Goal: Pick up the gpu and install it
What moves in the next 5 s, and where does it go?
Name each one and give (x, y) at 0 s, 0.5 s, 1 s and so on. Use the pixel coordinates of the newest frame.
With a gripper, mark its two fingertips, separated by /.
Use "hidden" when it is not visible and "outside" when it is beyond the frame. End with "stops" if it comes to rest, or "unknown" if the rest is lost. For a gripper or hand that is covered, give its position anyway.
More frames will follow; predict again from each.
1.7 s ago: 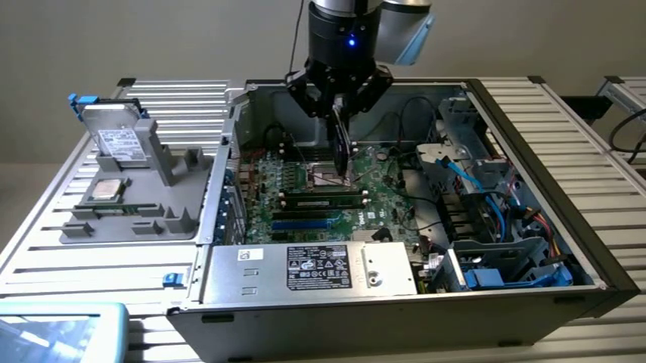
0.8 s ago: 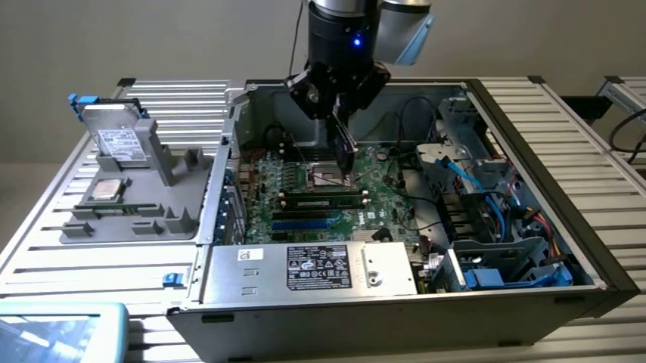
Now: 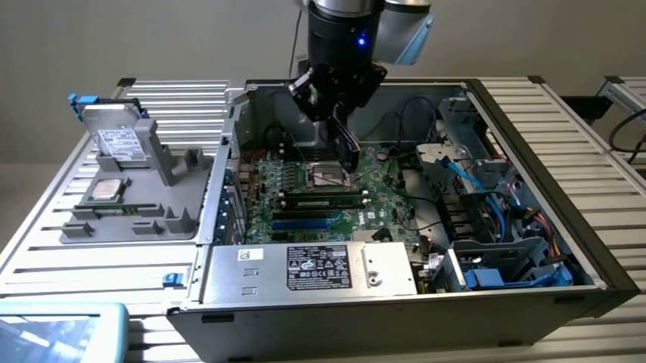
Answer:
graphics card: (332, 131) (330, 131) (328, 131) (326, 131) (324, 131) (323, 132) (322, 133) (320, 134) stops

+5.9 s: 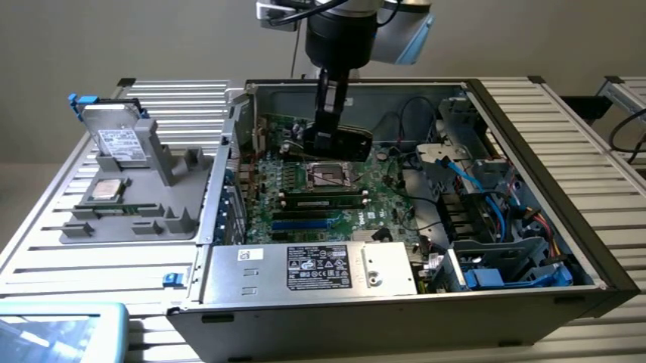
graphics card: (315, 138) (316, 140) (318, 142) (321, 144) (323, 147) (325, 150) (326, 153) (326, 155) (325, 157) (322, 162) (318, 166)
gripper: (323, 137)/(322, 145) (324, 138)/(323, 146) (326, 140)/(326, 148) (328, 142)/(329, 150) (331, 144)/(332, 152) (333, 147)/(334, 155) (333, 147)/(335, 155) (334, 149)/(335, 157) (334, 154)/(335, 161) (332, 158)/(333, 165) (325, 159)/(325, 167)

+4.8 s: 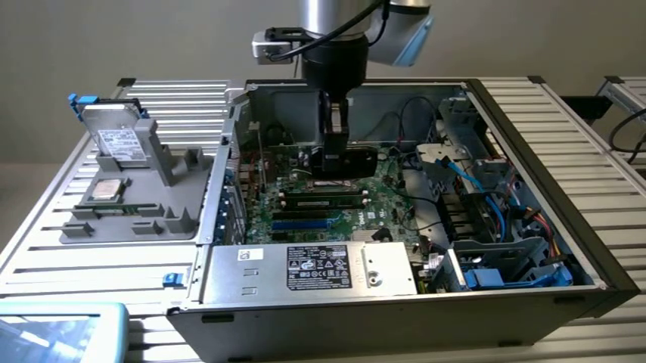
graphics card: (320, 164) (316, 168) (312, 171) (308, 175) (306, 180) (306, 187) (305, 193) (304, 198) (300, 203) (297, 204) (295, 205)
gripper: (328, 159)/(329, 167) (321, 160)/(322, 168) (317, 162)/(318, 170) (317, 169)/(318, 177) (317, 176)/(318, 185) (317, 184)/(318, 193) (316, 190)/(316, 198) (314, 194)/(314, 202) (310, 196)/(311, 205) (307, 198)/(307, 206) (305, 198)/(305, 207)

